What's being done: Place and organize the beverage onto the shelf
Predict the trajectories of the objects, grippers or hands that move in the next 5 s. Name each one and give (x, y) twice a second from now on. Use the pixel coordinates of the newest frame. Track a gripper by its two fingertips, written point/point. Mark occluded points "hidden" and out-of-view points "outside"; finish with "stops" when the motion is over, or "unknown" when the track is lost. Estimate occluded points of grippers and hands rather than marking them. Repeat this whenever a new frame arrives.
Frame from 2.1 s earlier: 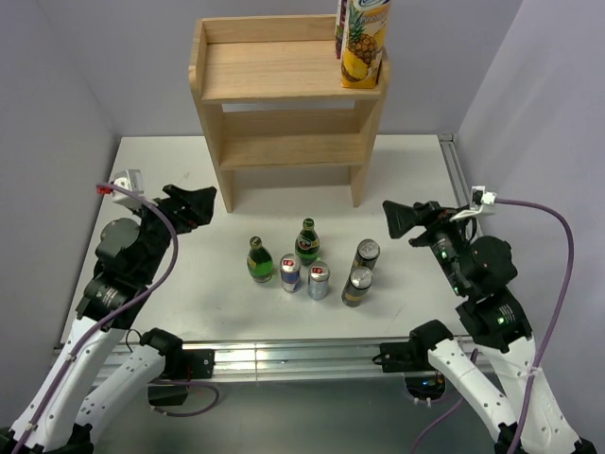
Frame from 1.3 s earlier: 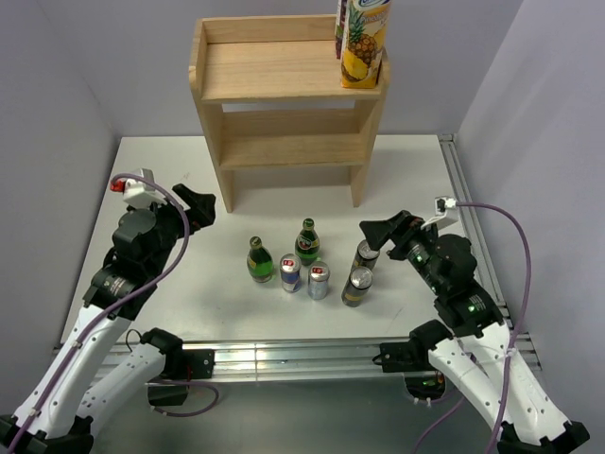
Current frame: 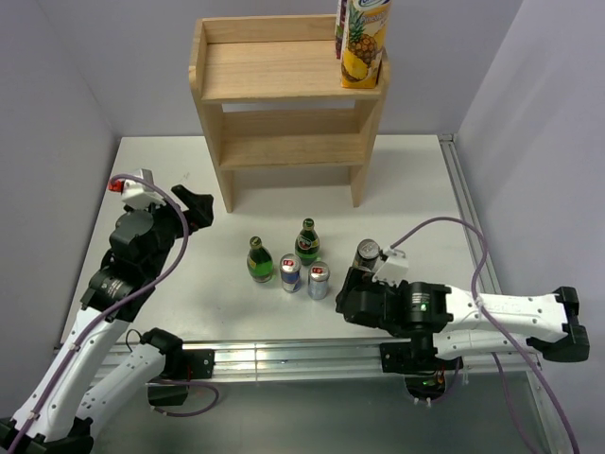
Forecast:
black can with yellow band: (356, 287) (356, 286) (355, 286) (356, 285) (357, 282) (342, 283) (329, 284) hidden (288, 140) (265, 78) (304, 46)
robot's right gripper: (340, 297)/(373, 304) (347, 294)/(378, 305) (346, 286)/(379, 293) (350, 280)/(380, 284) (347, 272)/(368, 278) (318, 285)/(341, 288) (293, 269)/(319, 271) (250, 204)/(278, 198) (280, 130)/(312, 123) (250, 83)/(280, 76) (279, 45)/(308, 45)

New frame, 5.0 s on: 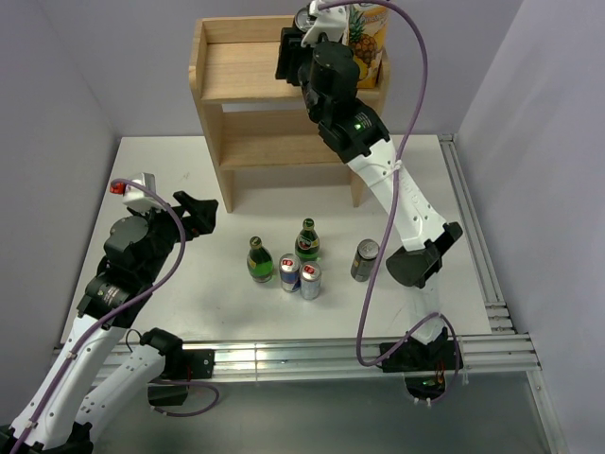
black can with yellow band: (305, 45) (294, 52) (291, 51) (284, 48) (283, 48) (273, 48) (251, 54) stops
robot's right gripper: (280, 46)/(309, 46) (270, 54)/(297, 53) (262, 59)/(302, 58) (262, 65)/(301, 64) (262, 67)/(293, 66) (248, 67)/(275, 66) (224, 70)/(259, 67) (222, 70)/(259, 67) (221, 76)/(261, 72) (234, 98)/(274, 94) (301, 218)/(339, 215)

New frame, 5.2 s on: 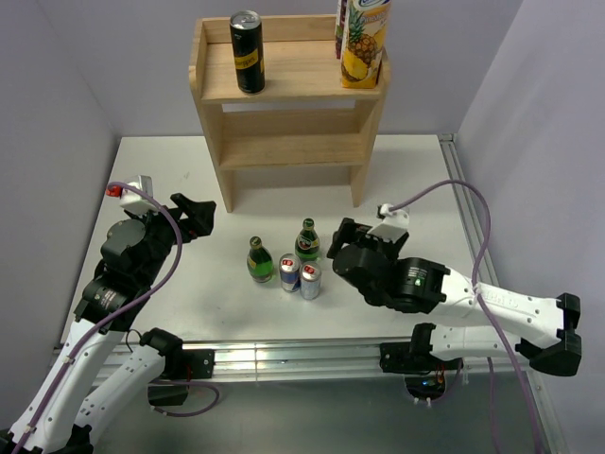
black can with yellow band: hidden (365, 260) (365, 260) (366, 256) (364, 250) (357, 241) (348, 215) (334, 128) (304, 83) (280, 79) (292, 65)
robot's right gripper: (337, 233)/(372, 241) (350, 261)/(383, 274) (347, 265)/(378, 277) (347, 252)/(375, 266) (350, 250)/(368, 259) (348, 252)/(367, 259) (338, 223)/(361, 230) (319, 127)/(348, 126) (277, 99)/(305, 93) (272, 92)/(300, 85) (282, 79)/(310, 75)

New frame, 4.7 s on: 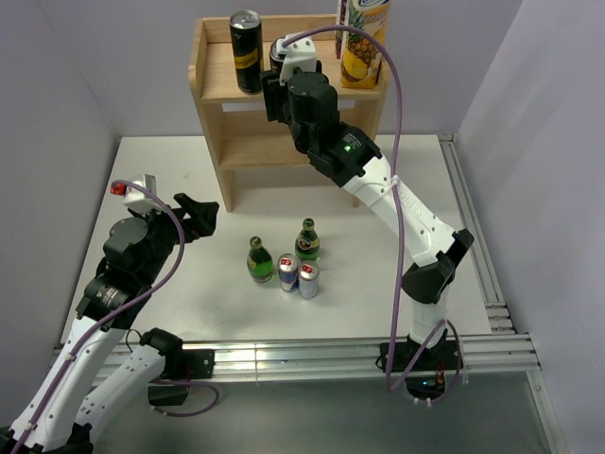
black can with yellow band: (284, 74) (300, 58) (300, 53) (296, 53) (289, 49) stops
robot's left gripper: (185, 209)/(216, 203) (186, 209)/(216, 203) (184, 209)/(215, 203) (184, 209)/(215, 203) (183, 209)/(214, 203) (183, 209)/(214, 203) (183, 209)/(214, 203) (183, 209)/(214, 202) (202, 212)/(232, 207) (240, 261)/(269, 263) (241, 260)/(272, 259)
robot's right gripper: (274, 90)/(302, 83) (285, 70)/(312, 68) (277, 64)/(304, 63) (271, 66)/(302, 65) (269, 71)/(304, 69) (269, 71)/(304, 70) (277, 79)/(313, 78) (289, 116)/(324, 114) (315, 176)/(348, 174) (343, 211)/(374, 210) (347, 218)/(379, 218)

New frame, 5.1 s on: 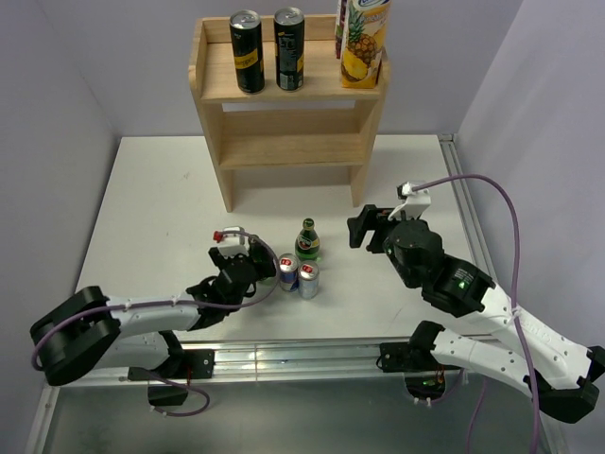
green glass bottle: (262, 261) (263, 255) hidden hidden hidden hidden hidden hidden hidden hidden (240, 131)
robot's left gripper: (240, 254)/(271, 252) (246, 245)/(275, 242) (247, 242)/(271, 238) (233, 246)/(258, 244) (240, 216)/(267, 214) (238, 145)/(265, 140) (231, 139)/(257, 135) (229, 136)/(255, 130) (225, 132)/(250, 124) (227, 129)/(252, 121) (228, 128)/(257, 119)
robot's right gripper: (350, 219)/(381, 219) (349, 222)/(380, 221) (346, 227)/(376, 225) (343, 226)/(373, 225) (342, 226)/(371, 224) (342, 227)/(372, 226) (343, 230)/(373, 229) (342, 231)/(372, 229) stops

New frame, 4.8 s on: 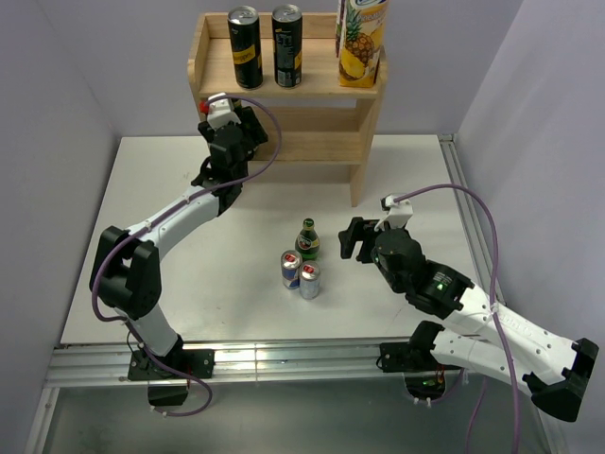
green glass bottle: (240, 131) (240, 131) (238, 133) (235, 217) (240, 225) (243, 218) (250, 216) (250, 216) (251, 218) (251, 225) (247, 239)
robot's left gripper: (227, 128)/(255, 119) (228, 128)/(257, 119) (217, 146)/(249, 138) (199, 164)/(233, 155) (222, 229)/(251, 220) (229, 243)/(257, 234) (230, 225)/(259, 215) (236, 214)/(264, 208) (237, 214)/(264, 209) (241, 222)/(262, 217) (237, 234)/(258, 229)
robot's right gripper: (341, 233)/(370, 232) (341, 235)/(370, 234) (322, 240)/(351, 236) (312, 267)/(340, 260) (320, 262)/(350, 257) (330, 257)/(361, 254) (335, 258)/(366, 255) (336, 259)/(366, 255) stops

